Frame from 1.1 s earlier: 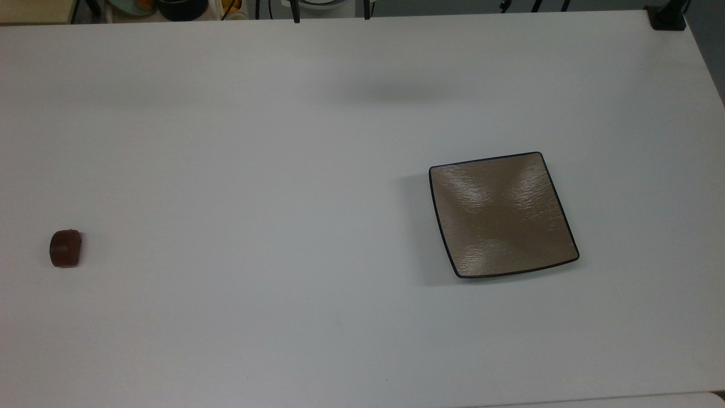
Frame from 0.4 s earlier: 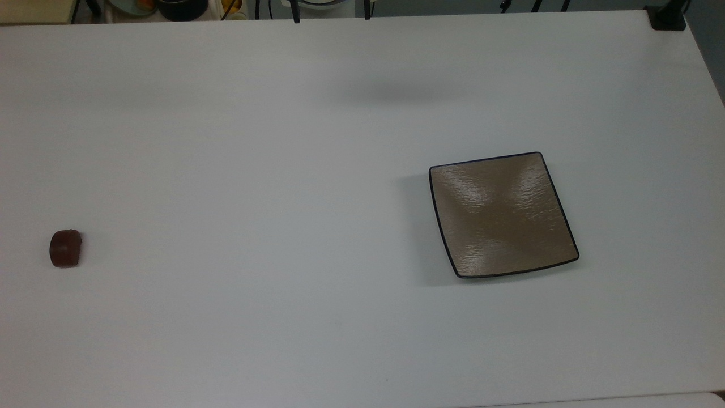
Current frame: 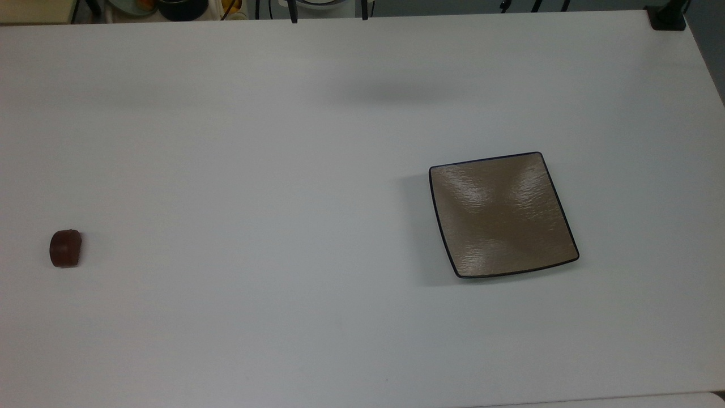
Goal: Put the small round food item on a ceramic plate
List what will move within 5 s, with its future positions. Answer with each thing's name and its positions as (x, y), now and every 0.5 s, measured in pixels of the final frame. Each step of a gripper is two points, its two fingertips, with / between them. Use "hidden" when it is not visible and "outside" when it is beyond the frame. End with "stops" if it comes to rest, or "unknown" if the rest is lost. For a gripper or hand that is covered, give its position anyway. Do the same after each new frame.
small round reddish-brown food item: (66, 248) (66, 248) (66, 248) (66, 248) (66, 248) (66, 248) (66, 248) (66, 248) (67, 249) (71, 233) (79, 203)
gripper: (297, 20)/(360, 17) (263, 28)/(327, 27) (192, 86)/(258, 87) (103, 149)/(168, 154) (49, 190)/(109, 199) (39, 224)/(95, 235) (41, 240)/(96, 249) (46, 247)/(86, 254) (60, 252)/(74, 254) (43, 250)/(59, 252) (69, 209)/(88, 211)

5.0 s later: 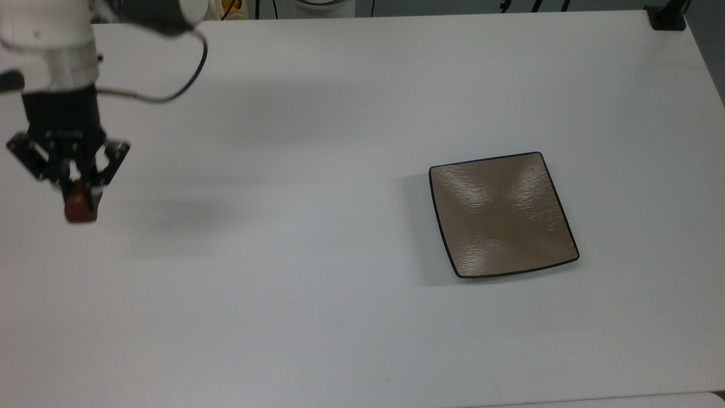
small round reddish-brown food item: (79, 202) (215, 93) (359, 71) (466, 112) (506, 180) (509, 206) (499, 216) stops
gripper: (72, 204)/(91, 205) (202, 99)/(221, 97) (353, 74)/(371, 69) (456, 118)/(473, 113) (497, 189)/(511, 186) (498, 211)/(512, 208) (488, 222)/(503, 219) (472, 220)/(519, 211) (459, 179)/(514, 174) (364, 43)/(428, 53) outside/(372, 5)

